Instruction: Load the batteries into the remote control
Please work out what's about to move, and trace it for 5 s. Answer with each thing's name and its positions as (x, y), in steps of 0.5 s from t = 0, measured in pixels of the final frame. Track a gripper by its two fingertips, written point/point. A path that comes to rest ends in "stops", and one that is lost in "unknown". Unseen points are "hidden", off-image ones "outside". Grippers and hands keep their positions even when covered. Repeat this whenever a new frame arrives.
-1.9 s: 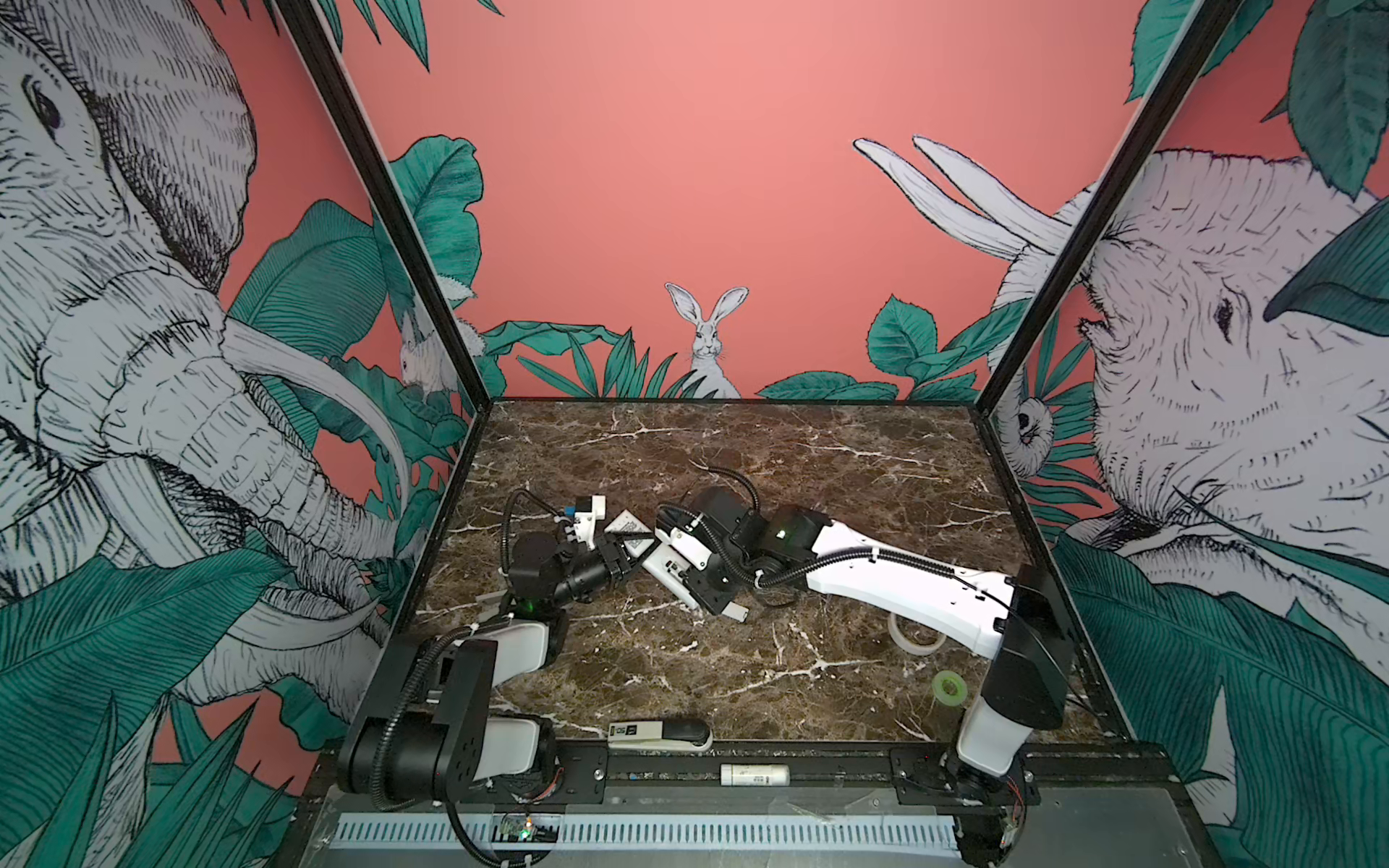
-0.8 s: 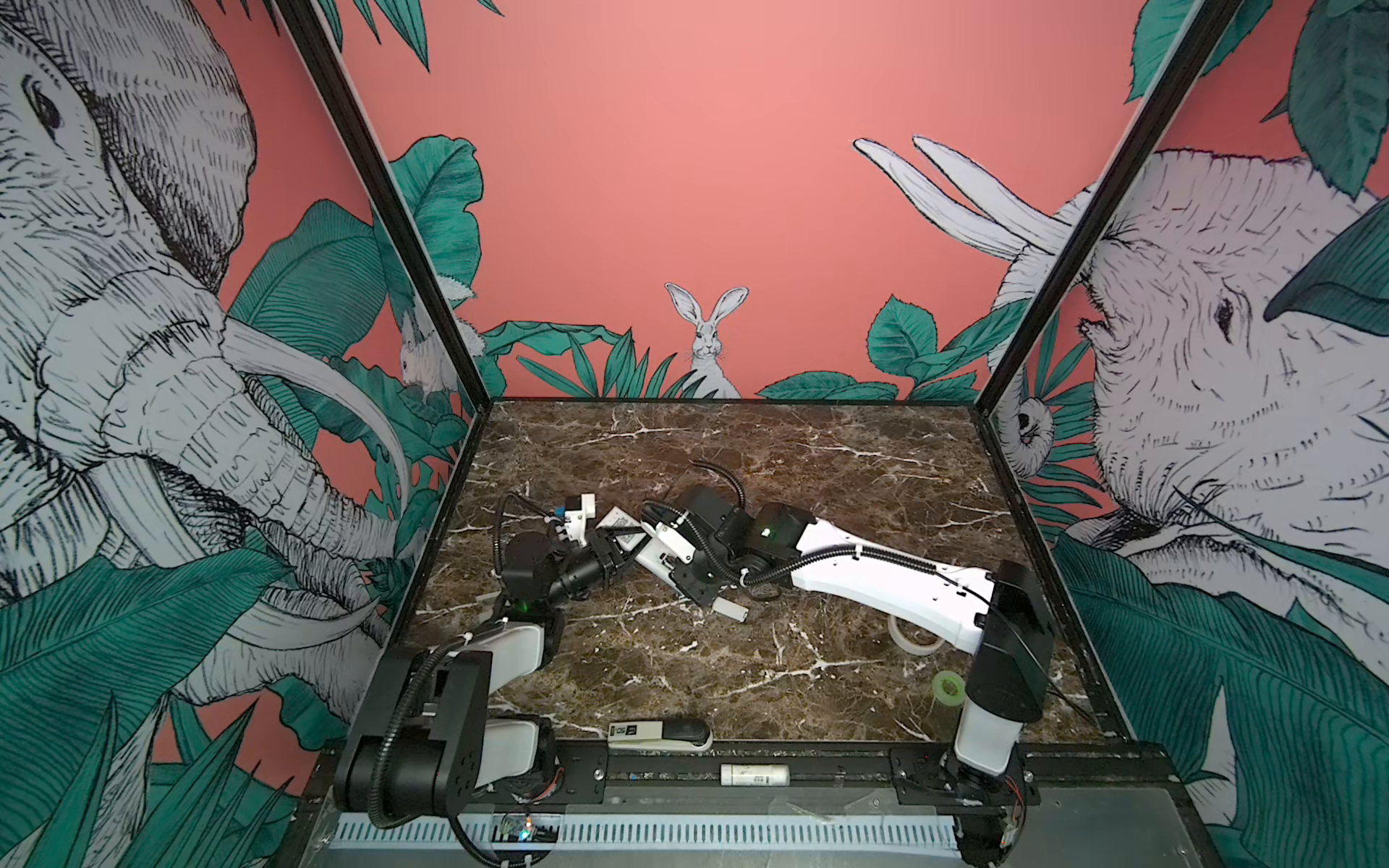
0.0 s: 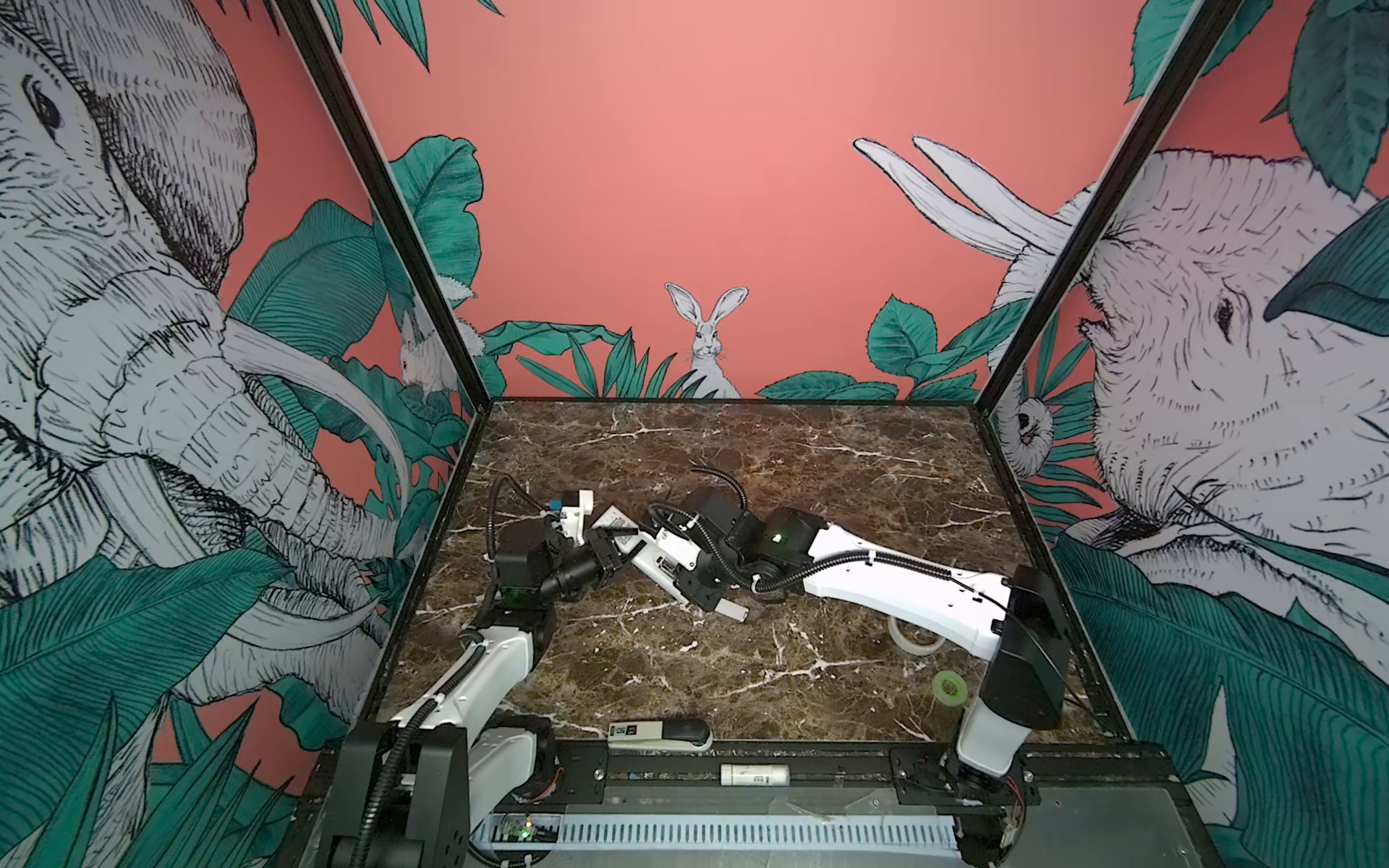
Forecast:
robot's left gripper: (650, 537)/(652, 534) (654, 544)/(656, 541) (659, 538)/(661, 537) (680, 543)/(681, 544) (679, 542)/(680, 544) (677, 543)/(679, 544) (664, 526)/(668, 526) (647, 525)/(654, 525) (645, 535)/(652, 535) (657, 542)/(663, 542) (658, 544)/(663, 544)
robot's right gripper: (679, 579)/(685, 569) (680, 588)/(689, 574) (698, 576)/(717, 555) (687, 588)/(701, 570) (694, 592)/(700, 584) (699, 598)/(712, 581) (733, 568)/(770, 542) (773, 539)/(821, 529) (782, 523)/(805, 520) (784, 521)/(802, 519) (784, 519)/(791, 519)

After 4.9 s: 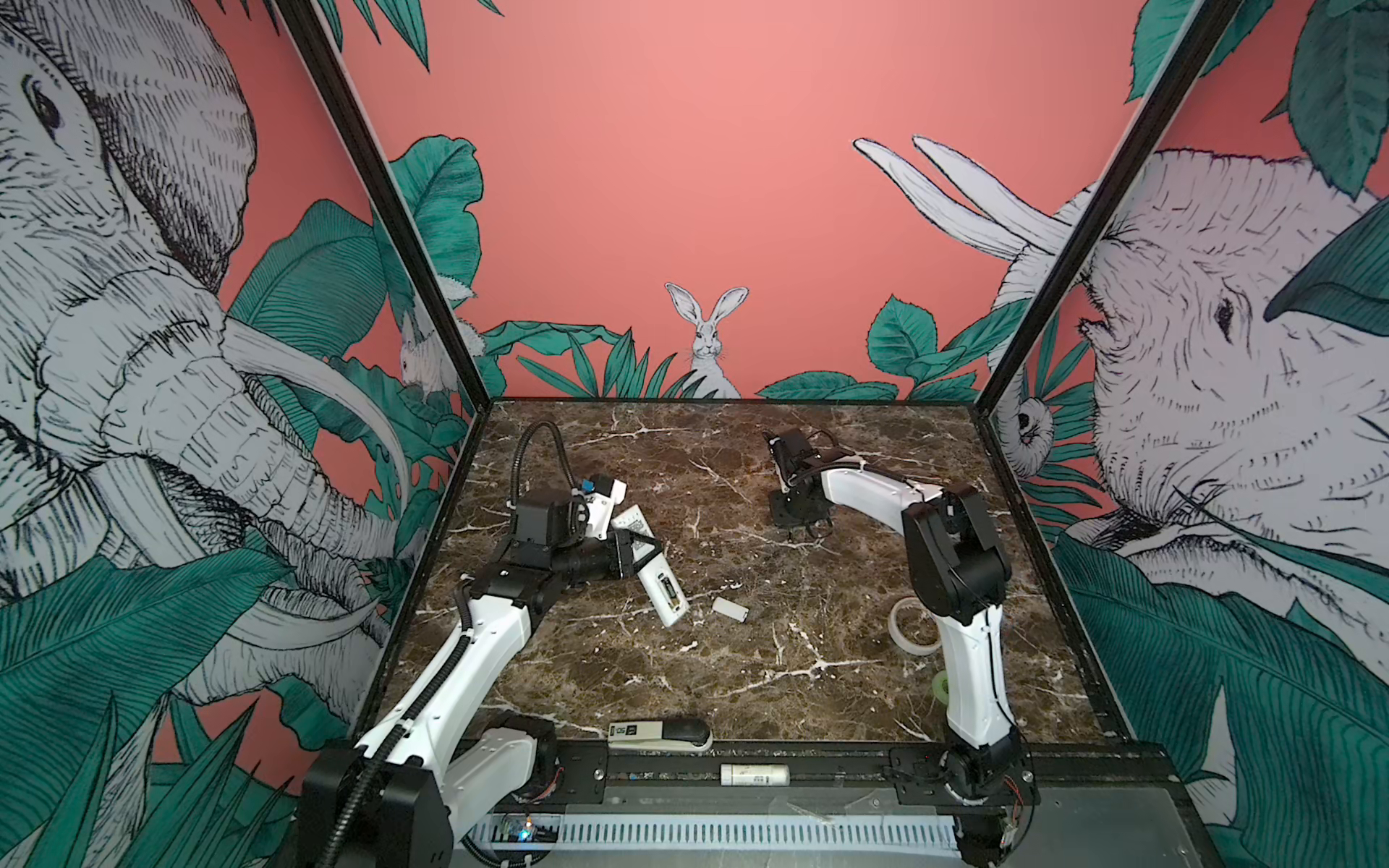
white remote control: (649, 564) (652, 562) (655, 562) (663, 559) (670, 549) (657, 548) (637, 553) (579, 575) (504, 603) (491, 608) (493, 605)
small white battery cover: (729, 610) (729, 610) (729, 610) (729, 610) (729, 610) hidden hidden hidden (1063, 757) stops
black battery: (666, 590) (670, 587) (672, 586) (681, 583) (690, 572) (678, 570) (657, 575) (636, 584) hidden hidden hidden
robot's left gripper: (658, 544)/(663, 544) (659, 541)/(665, 541) (661, 541)/(667, 541) (670, 539)/(674, 538) (683, 527)/(685, 525) (667, 524)/(670, 523) (649, 533)/(654, 531) (578, 546)/(587, 543) (472, 548)/(483, 543) (440, 587)/(451, 581) (435, 631)/(445, 622)
robot's right gripper: (784, 520)/(792, 519) (784, 520)/(790, 519) (780, 524)/(785, 523) (744, 520)/(749, 518) (714, 520)/(718, 516) (725, 532)/(733, 527) (785, 578)/(809, 571) (699, 644)/(723, 617) (588, 693)/(611, 652) (570, 691)/(593, 649) (625, 643)/(650, 603)

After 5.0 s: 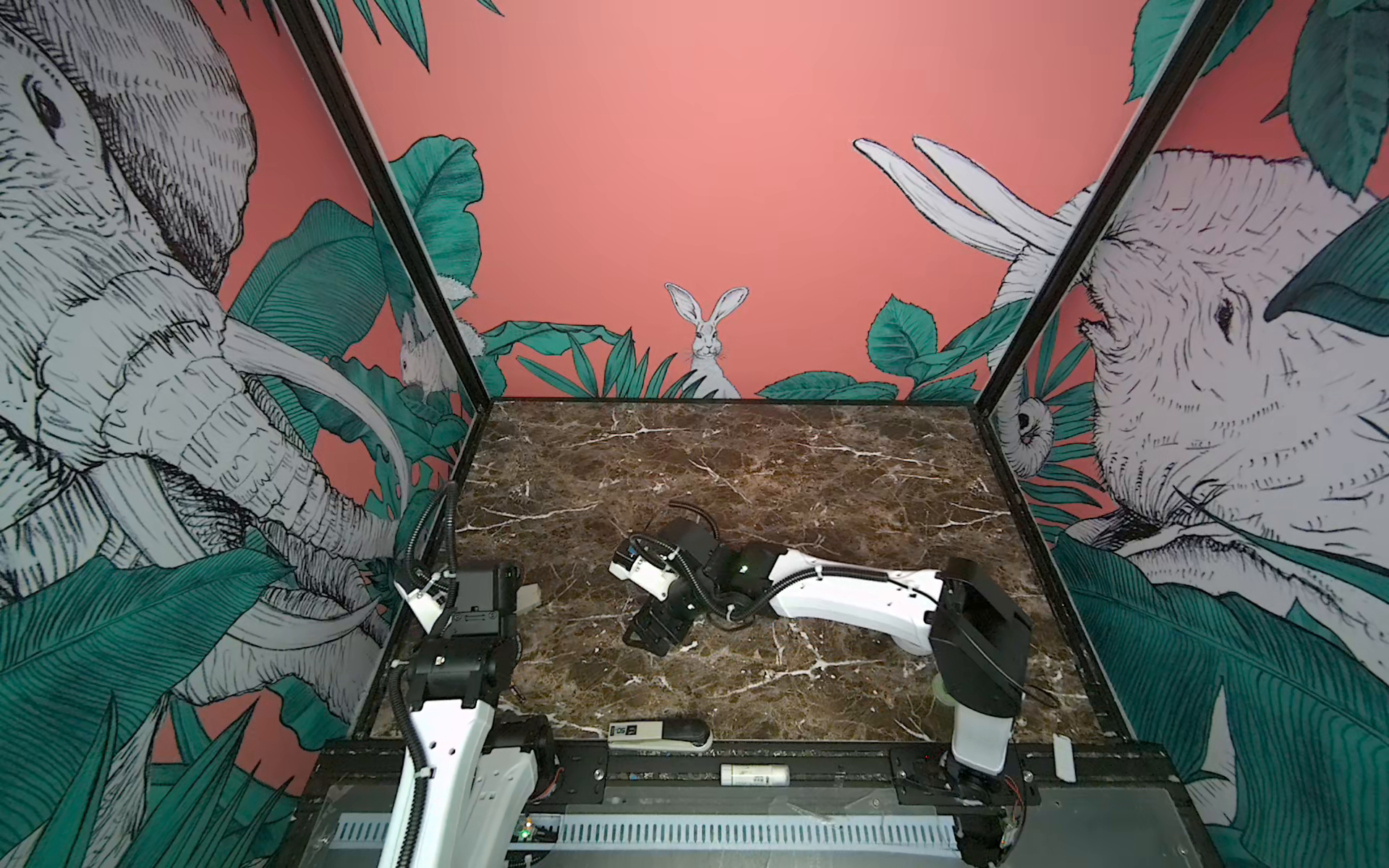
white remote control: (493, 605) (495, 604) (497, 604) (497, 605) (508, 645) (524, 622) (515, 614) (507, 613) (501, 611) stops
robot's left gripper: (435, 631)/(445, 622) (445, 629)/(453, 620) (458, 622)/(466, 614) (456, 638)/(464, 629) (481, 632)/(490, 624) (510, 589)/(518, 583) (488, 575)/(497, 569) (486, 579)/(496, 574) (480, 580)/(490, 575) (472, 584)/(483, 578) (463, 588)/(474, 582)
robot's right gripper: (625, 643)/(650, 603) (661, 641)/(687, 601) (668, 620)/(696, 580) (677, 615)/(703, 576) (684, 607)/(710, 569) (689, 612)/(716, 575) (656, 651)/(682, 614) (626, 711)/(662, 683) (609, 710)/(641, 693) (598, 714)/(621, 703) (604, 714)/(619, 706)

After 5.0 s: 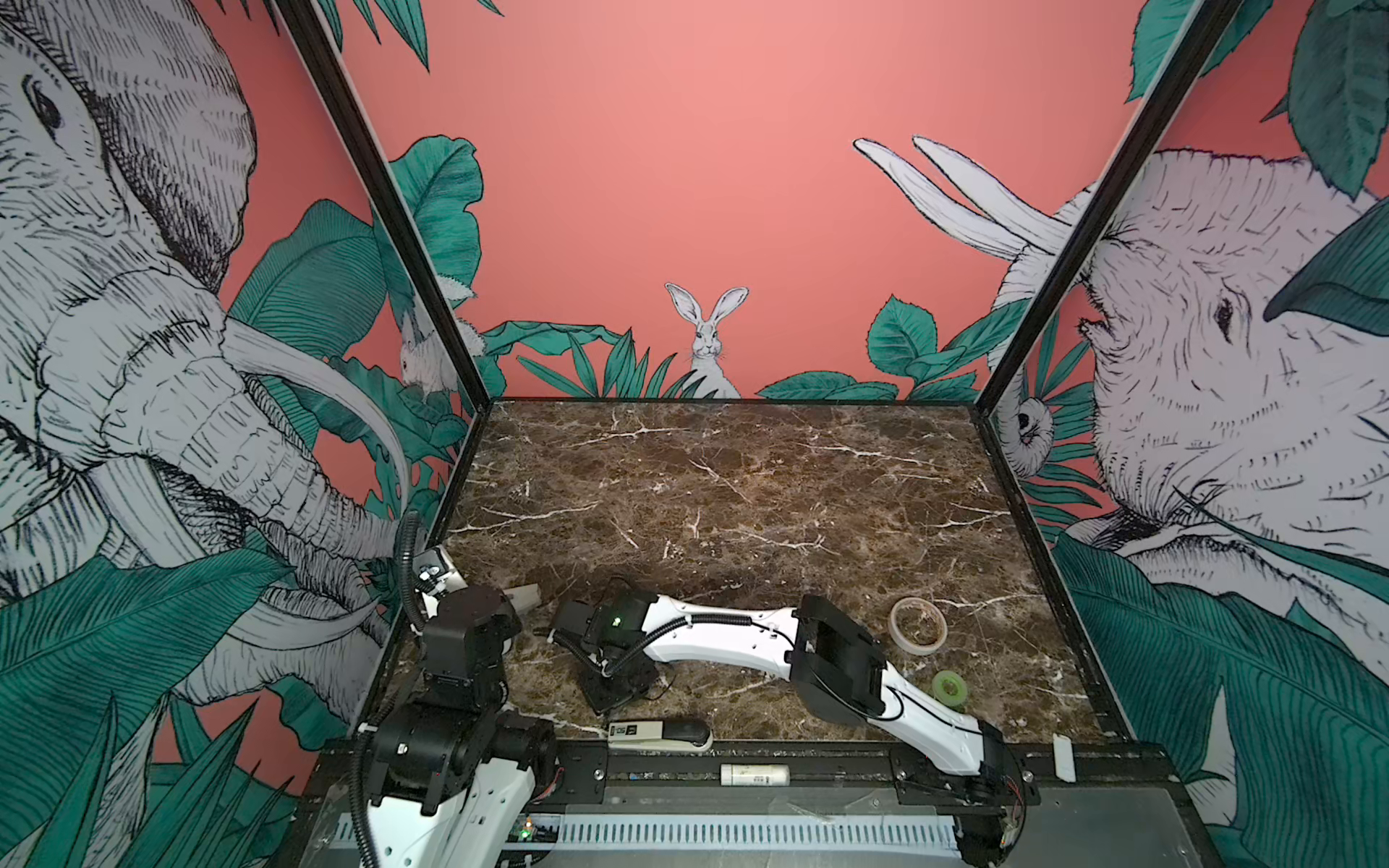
white remote control: (495, 608) (495, 608) (495, 608) (495, 608) (496, 605) (524, 570) (608, 553) (675, 540) stops
robot's left gripper: (463, 588)/(474, 582) (463, 589)/(474, 583) (464, 589)/(475, 583) (464, 589)/(476, 583) (463, 588)/(474, 582) (527, 543)/(538, 541) (650, 517)/(656, 519) (694, 527)/(697, 528) (700, 524)/(703, 525) (683, 517)/(688, 518) (685, 520)/(689, 520)
robot's right gripper: (604, 714)/(619, 706) (597, 719)/(621, 704) (599, 719)/(612, 711) (592, 727)/(606, 717) (596, 714)/(602, 711) (662, 604)/(666, 602) (736, 595)/(739, 593) (743, 593)/(745, 591) (732, 580)/(737, 573) (771, 604)/(793, 594) (780, 620)/(805, 611)

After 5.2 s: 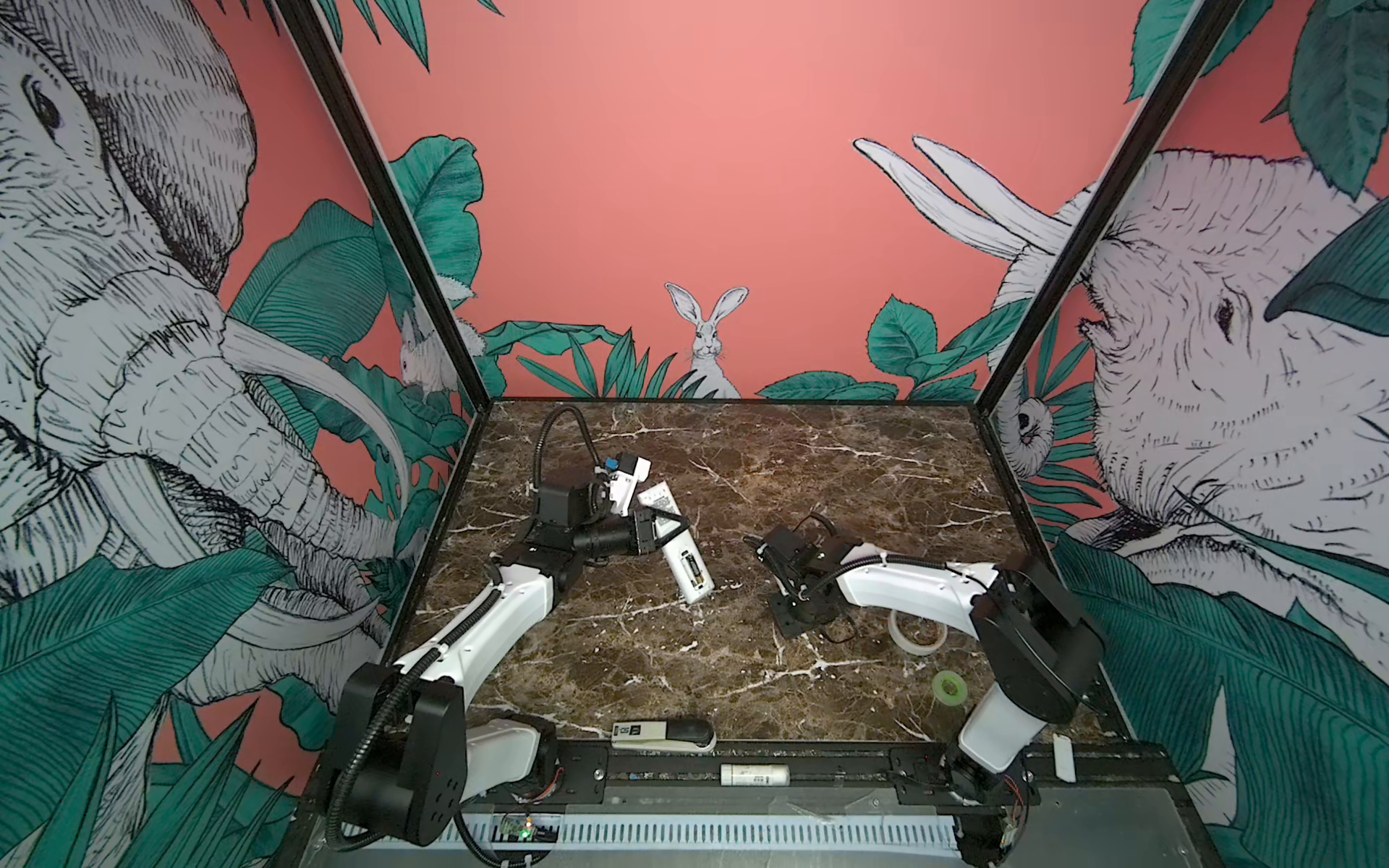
black battery: hidden hidden hidden (731, 553) (702, 563) (697, 571) (703, 571) (710, 582) (699, 584) stops
robot's right gripper: (782, 626)/(804, 618) (784, 620)/(792, 617) (766, 596)/(769, 594) (724, 556)/(726, 554) (695, 561)/(697, 558) (693, 567)/(695, 564) (701, 569)/(704, 566) (707, 580)/(716, 567) (687, 572)/(696, 562) (688, 582)/(695, 574) (686, 578)/(689, 574)

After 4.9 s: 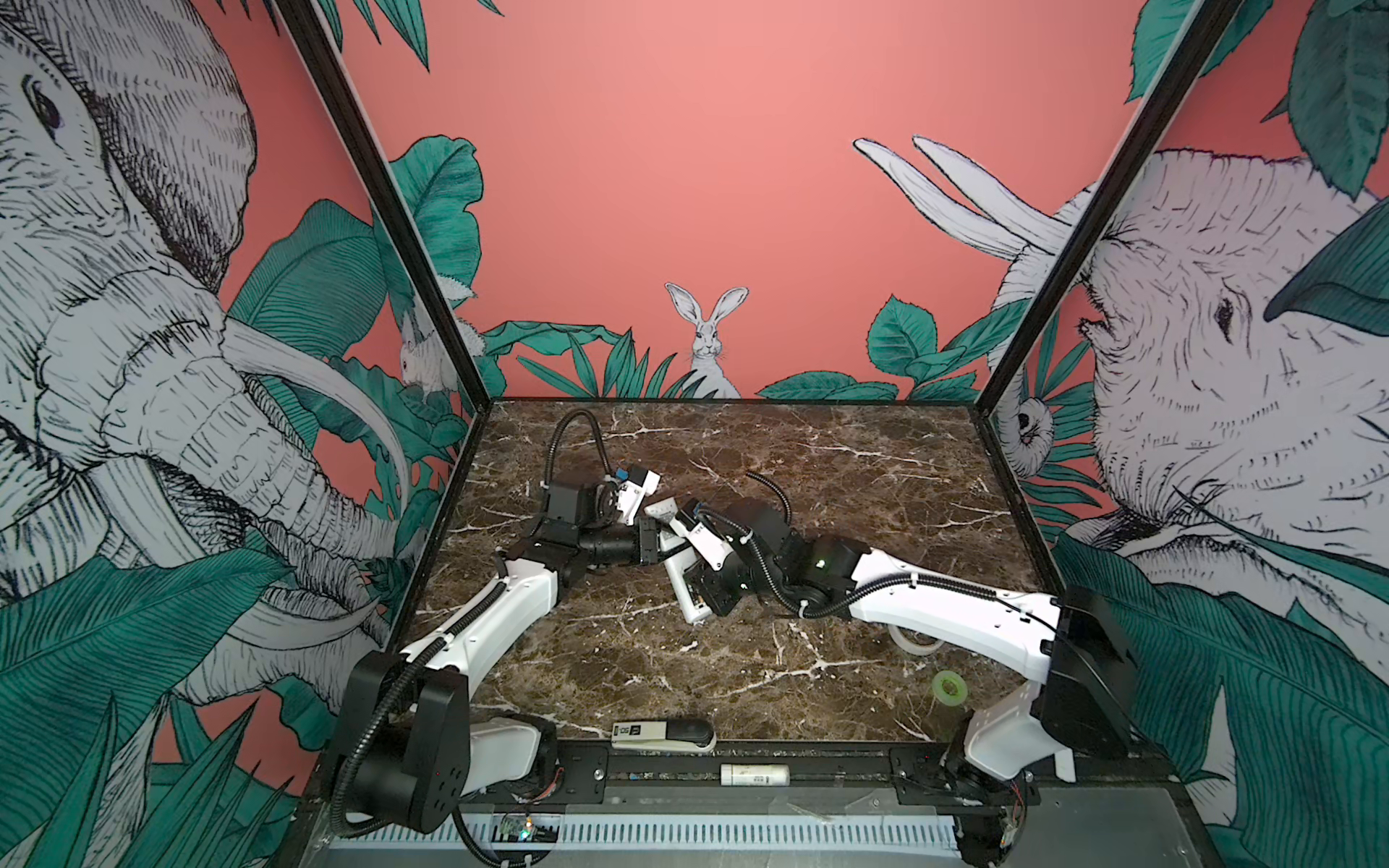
robot's right gripper: (685, 578)/(690, 574) (686, 576)/(688, 575) (679, 576)/(680, 574) (696, 586)/(705, 576) (691, 589)/(711, 569) (689, 584)/(697, 575) (705, 585)/(735, 567) (830, 578)/(893, 589) (962, 614)/(1018, 662) (1004, 666)/(1044, 729) (1022, 678)/(1048, 746)

